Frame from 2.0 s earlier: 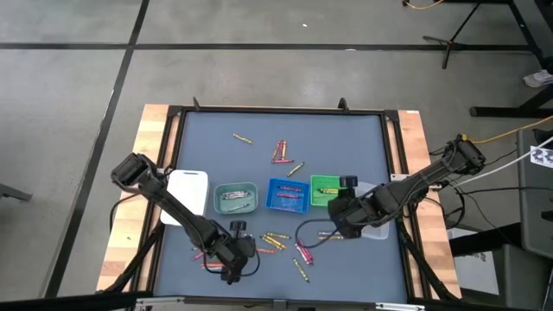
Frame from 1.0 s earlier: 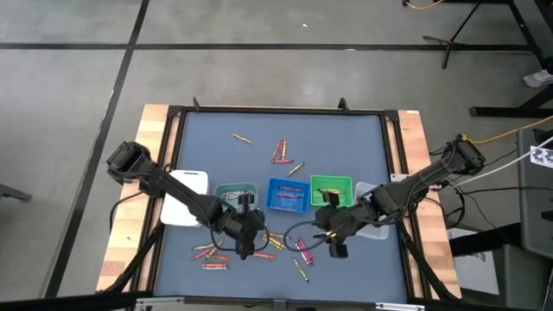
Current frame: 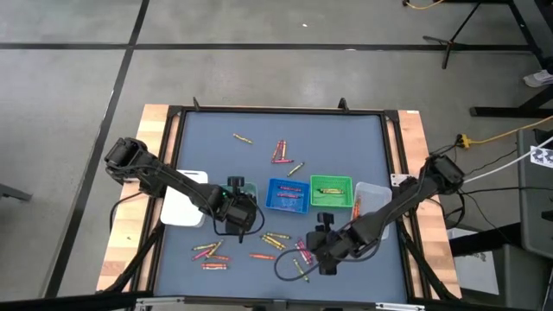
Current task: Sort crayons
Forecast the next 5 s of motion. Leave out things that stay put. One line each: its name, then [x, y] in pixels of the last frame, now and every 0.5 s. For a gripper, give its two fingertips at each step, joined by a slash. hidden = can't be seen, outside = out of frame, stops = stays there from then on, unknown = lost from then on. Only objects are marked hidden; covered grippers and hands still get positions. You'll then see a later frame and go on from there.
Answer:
robot's right gripper: [311, 250]/[311, 239] [300, 256]/[301, 246] [299, 263]/[301, 253] [298, 266]/[301, 256] [297, 266]/[301, 257] [294, 267]/[298, 258] [294, 265]/[298, 257] [297, 260]/[297, 259] [297, 260]/[297, 259] [297, 263]/[297, 262] [311, 251]/[311, 249]

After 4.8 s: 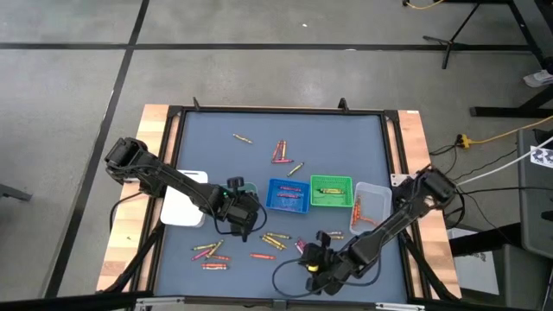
robot's left gripper: [250, 202]/[251, 208] [255, 203]/[256, 209] [272, 198]/[273, 204] [275, 172]/[277, 177] [276, 167]/[278, 171] [275, 158]/[276, 162] [265, 128]/[267, 132] [248, 120]/[249, 123] [245, 130]/[245, 133] [244, 132]/[245, 136] [246, 136]/[246, 142]
robot's right gripper: [299, 262]/[299, 260] [332, 222]/[332, 220] [338, 195]/[338, 193] [334, 190]/[335, 189] [330, 195]/[330, 193] [330, 194]/[330, 188] stops

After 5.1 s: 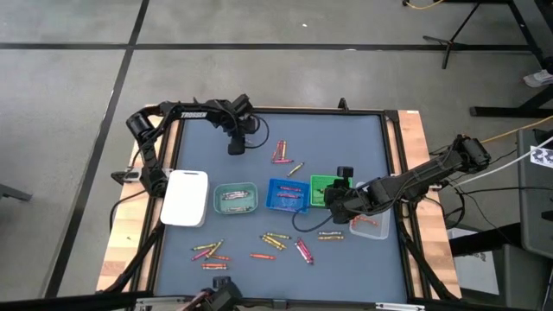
yellow crayon: [243, 138] [243, 138] [243, 138] hidden hidden hidden [183, 194] [188, 199] [194, 203] [197, 207] [198, 208]
robot's left gripper: [246, 138]/[246, 144] [246, 140]/[246, 144] [246, 142]/[246, 142] [250, 140]/[251, 141] [242, 152]/[242, 152] [210, 177]/[210, 177] [191, 189]/[191, 189] [190, 185]/[194, 188] [197, 181]/[201, 185] stops
robot's right gripper: [327, 194]/[328, 186] [327, 194]/[328, 186] [327, 194]/[328, 186] [327, 194]/[328, 186] [325, 195]/[326, 187] [324, 195]/[325, 187] [324, 195]/[325, 187] [323, 195]/[324, 187] [317, 192]/[317, 184] [305, 169]/[305, 161] [302, 161]/[302, 154]

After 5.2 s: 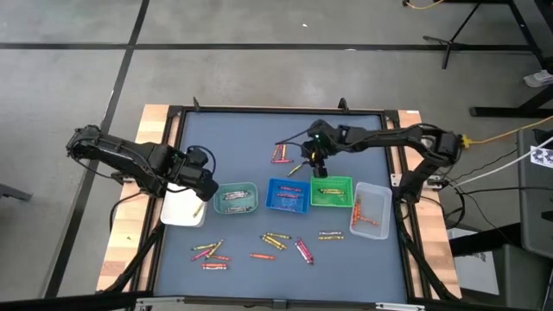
robot's left gripper: [200, 178]/[204, 182] [200, 178]/[205, 182] [201, 178]/[205, 182] [207, 175]/[211, 178] [221, 172]/[225, 176] [221, 172]/[225, 176] [221, 172]/[224, 176] [221, 172]/[224, 176] [224, 174]/[228, 179] [228, 201]/[231, 206] [226, 236]/[228, 242]
robot's right gripper: [302, 164]/[301, 158] [301, 170]/[300, 163] [301, 170]/[300, 165] [301, 168]/[301, 167] [301, 167]/[301, 166] [305, 162]/[305, 161] [315, 179]/[314, 177] [336, 182]/[336, 181] [338, 182]/[338, 181] [338, 183]/[338, 180] [333, 186]/[334, 178]

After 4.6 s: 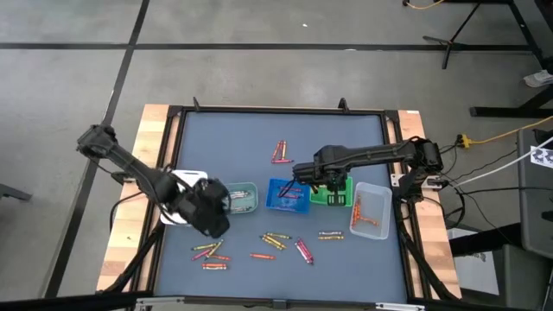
dark-tipped olive crayon: [203, 247] [203, 247] [203, 247] [203, 247] [203, 247] hidden hidden hidden hidden hidden [199, 232]
pink crayon: [202, 254] [202, 254] [202, 254] [202, 254] [202, 254] [202, 254] [202, 254] [201, 253] [197, 247] stops
robot's left gripper: [228, 209]/[231, 214] [225, 238]/[228, 243] [225, 237]/[227, 242] [222, 239]/[224, 244] [222, 238]/[225, 243] [222, 238]/[224, 244] [221, 239]/[223, 244] [221, 241]/[222, 242] [222, 241]/[222, 241] [230, 241]/[230, 242] [272, 239]/[272, 239]
robot's right gripper: [338, 184]/[338, 179] [332, 186]/[332, 178] [331, 186]/[331, 179] [331, 186]/[331, 179] [331, 186]/[331, 179] [331, 186]/[331, 179] [336, 186]/[336, 178] [337, 179]/[337, 171] [341, 175]/[342, 167] [323, 187]/[323, 179] [314, 192]/[314, 185]

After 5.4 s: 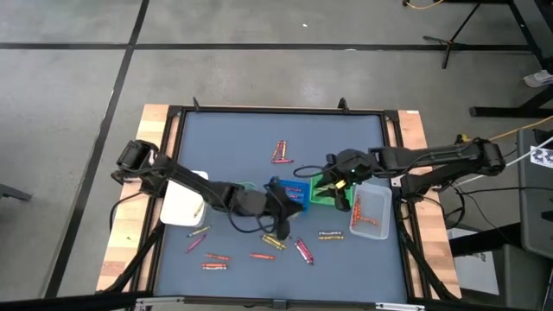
robot's left gripper: [307, 205]/[307, 206] [318, 177]/[319, 178] [320, 173]/[321, 174] [334, 179]/[334, 180] [333, 177]/[335, 181] [328, 155]/[331, 160] [299, 133]/[302, 137] [277, 139]/[281, 143] [275, 150]/[279, 153] [274, 154]/[277, 157] [274, 155]/[276, 157]
robot's right gripper: [316, 195]/[315, 188] [321, 185]/[319, 177] [321, 186]/[319, 177] [321, 186]/[319, 177] [321, 186]/[319, 178] [326, 189]/[325, 181] stops

